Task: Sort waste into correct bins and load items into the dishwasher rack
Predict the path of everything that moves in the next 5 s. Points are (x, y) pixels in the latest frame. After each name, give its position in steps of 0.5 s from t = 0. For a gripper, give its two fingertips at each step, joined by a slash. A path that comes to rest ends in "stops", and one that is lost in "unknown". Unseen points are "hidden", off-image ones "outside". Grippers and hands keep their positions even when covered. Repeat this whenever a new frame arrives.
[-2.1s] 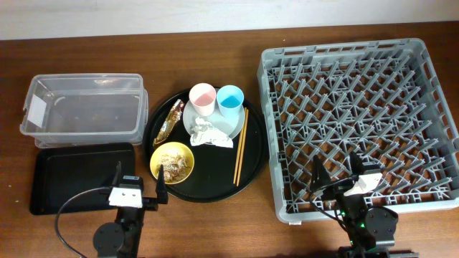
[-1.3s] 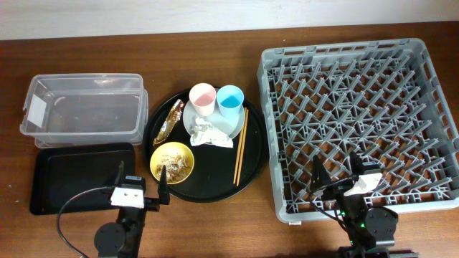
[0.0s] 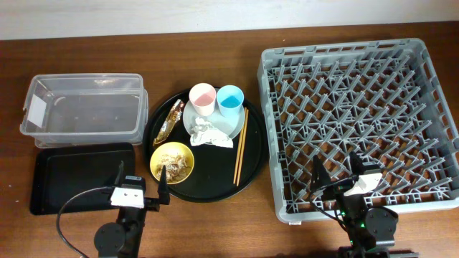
yellow bowl: (172, 163) (172, 163) (172, 163) (172, 163) (172, 163) (172, 163) (171, 165) (142, 163) (100, 160) (88, 162) (77, 165)
food scraps: (174, 166) (174, 166) (174, 166) (174, 166) (174, 166) (174, 166) (172, 168) (141, 166) (94, 166) (89, 175) (84, 185)
robot's left gripper: (124, 162)/(163, 167) (125, 165)/(166, 174) (165, 141)/(188, 152) (181, 160)/(210, 165) (190, 166)/(200, 167) (193, 167)/(196, 167) (192, 166)/(192, 166) (162, 154)/(162, 154) (107, 145)/(107, 145) (84, 158)/(84, 158) (65, 169)/(65, 169)

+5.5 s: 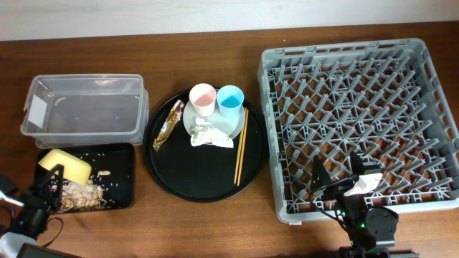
yellow bowl: (65, 167) (101, 164) (138, 161) (166, 162) (184, 169) (190, 172) stops
robot's left gripper: (61, 167)/(61, 167) (62, 166)/(62, 165) (105, 145)/(105, 145) (189, 170)/(189, 170) (192, 181)/(206, 182) (191, 132)/(212, 133) (200, 133)/(218, 133) (201, 136)/(218, 136) (202, 136)/(218, 137) (205, 137)/(205, 137) (131, 97)/(131, 97)

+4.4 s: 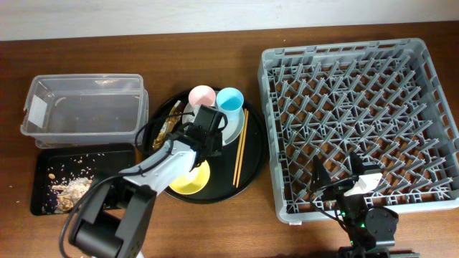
gold snack wrapper: (169, 125) (169, 125) (169, 125) (169, 125) hidden hidden hidden (149, 77) hidden (98, 120) hidden
robot's left gripper: (208, 139)/(208, 139) (150, 97)/(150, 97) (93, 115)/(111, 105) (136, 115)/(137, 115) (162, 130)/(171, 130) (166, 130)/(178, 132) (169, 132)/(171, 133) (164, 121)/(164, 121) (104, 95)/(104, 95) (89, 112)/(104, 95) (140, 130)/(158, 116)

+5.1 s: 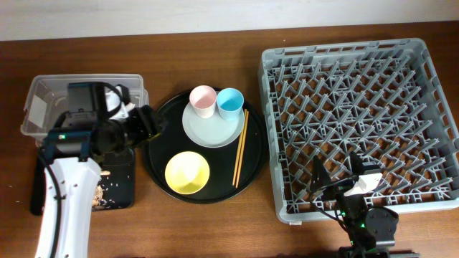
blue cup: (229, 103) (229, 103) (229, 103) (229, 103) (229, 103) (229, 103) hidden hidden hidden (255, 64) (268, 80)
robot's left gripper: (145, 133)/(165, 120) (132, 123)/(161, 106) stops
robot's right gripper: (316, 157)/(350, 153) (316, 157)/(350, 153) (310, 161)/(341, 155) (322, 119)/(357, 123) (254, 103)/(268, 101) (221, 106)/(228, 98) (222, 111)/(228, 103) (222, 116)/(228, 108) (223, 104)/(224, 103) (275, 67)/(275, 67) (275, 86)/(275, 86)

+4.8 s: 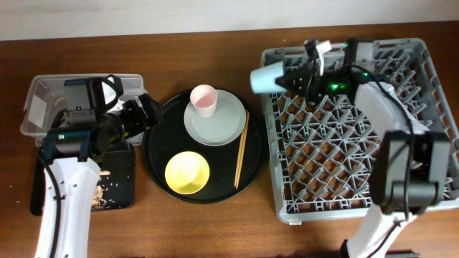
blue cup: (268, 79) (269, 82) (276, 88) (283, 92) (285, 99) stops
pink cup: (204, 100) (204, 100) (204, 100) (204, 100) (204, 100) (204, 100) (204, 100) (204, 100) (207, 100) (255, 109) (271, 116)
robot's right gripper: (277, 81)/(277, 81) (275, 89)/(275, 89) (284, 100)/(284, 100) (298, 105)/(299, 105) (317, 90)/(320, 89) (205, 107)/(216, 91) (196, 117)/(203, 103) (196, 113)/(200, 106) (199, 111)/(199, 111) (257, 95)/(258, 95) (281, 133)/(281, 133)

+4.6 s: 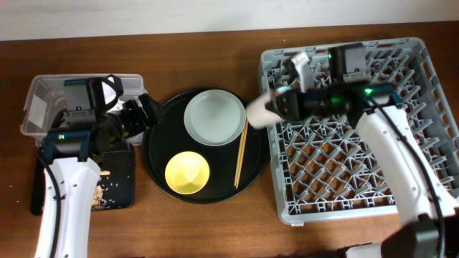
pink cup: (265, 111) (273, 117) (281, 123) (285, 119) (286, 118) (286, 117) (285, 117) hidden (285, 112) (285, 112) hidden
robot's right gripper: (268, 109)/(268, 109) (281, 135)/(281, 135) (283, 141)/(283, 140) (301, 144)/(302, 143) (297, 137)/(303, 137) (295, 109)/(319, 118) (273, 132)/(278, 135) (277, 122)/(281, 125) (274, 119)/(281, 123) (274, 122)/(281, 126) (276, 116)/(282, 119)

